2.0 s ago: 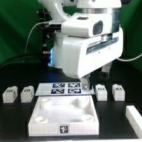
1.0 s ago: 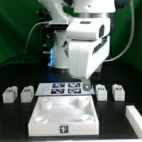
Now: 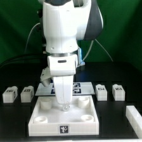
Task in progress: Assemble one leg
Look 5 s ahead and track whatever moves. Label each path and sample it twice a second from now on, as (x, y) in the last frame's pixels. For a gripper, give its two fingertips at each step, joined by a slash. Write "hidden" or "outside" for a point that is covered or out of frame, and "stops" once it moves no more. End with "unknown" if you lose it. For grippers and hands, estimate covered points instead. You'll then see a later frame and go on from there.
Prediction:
white square tabletop: (64, 116) (64, 116) (63, 116) (64, 117) (87, 124) (101, 125) stops
gripper: (65, 108)/(64, 98) (66, 106)/(66, 100) (66, 103)/(66, 102) (66, 104)/(66, 103) (83, 109)/(83, 108) (97, 112)/(97, 111) (97, 113)/(97, 111) (98, 118)/(95, 107) (98, 118)/(95, 106) (105, 100)/(111, 91) (108, 95)/(125, 88)

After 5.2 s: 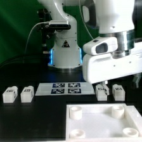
white table leg with tags: (119, 93) (119, 93) (119, 93) (119, 93) (119, 93) (120, 92) (122, 92) (122, 88) (120, 68) (119, 68) (122, 69)
gripper: (110, 94)/(130, 89) (115, 93)/(137, 89) (115, 87)/(136, 85) (116, 90)/(137, 87) (113, 90)/(133, 89) (114, 93)/(133, 92) (119, 93)/(128, 92) (119, 93)/(128, 92) (114, 69)/(124, 67) (115, 67)/(125, 65) (120, 57)/(133, 55)

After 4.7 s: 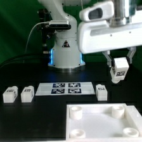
white table leg with tags: (119, 70) (124, 69) (129, 79) (134, 100) (134, 108) (131, 116) (131, 118) stops
gripper: (114, 63)/(126, 61) (118, 58)/(131, 56) (118, 69)/(131, 67) (128, 92)/(141, 89) (126, 98)/(140, 95) (122, 107)/(135, 105) (123, 108)/(137, 106) (116, 111)/outside (114, 111)/outside (117, 110)/outside (112, 110)/(141, 103)

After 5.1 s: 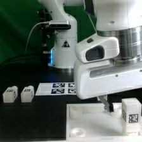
gripper: (113, 110)/outside (121, 108)/(137, 106) (123, 107)/(137, 109) (128, 105)/(133, 112) (128, 105)/outside (117, 110)/outside (122, 112)/outside (124, 110)/(138, 112) (124, 109)/(132, 114) (126, 109)/(131, 115) (120, 108)/outside

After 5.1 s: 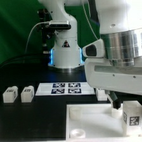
gripper: (119, 108)/outside (127, 111)/outside (129, 110)/outside (124, 109)/(135, 114) (127, 108)/(132, 114) (120, 109)/outside (118, 113)/outside (126, 112)/outside (124, 110)/(135, 115) (128, 109)/(126, 115) (129, 106)/(131, 119)

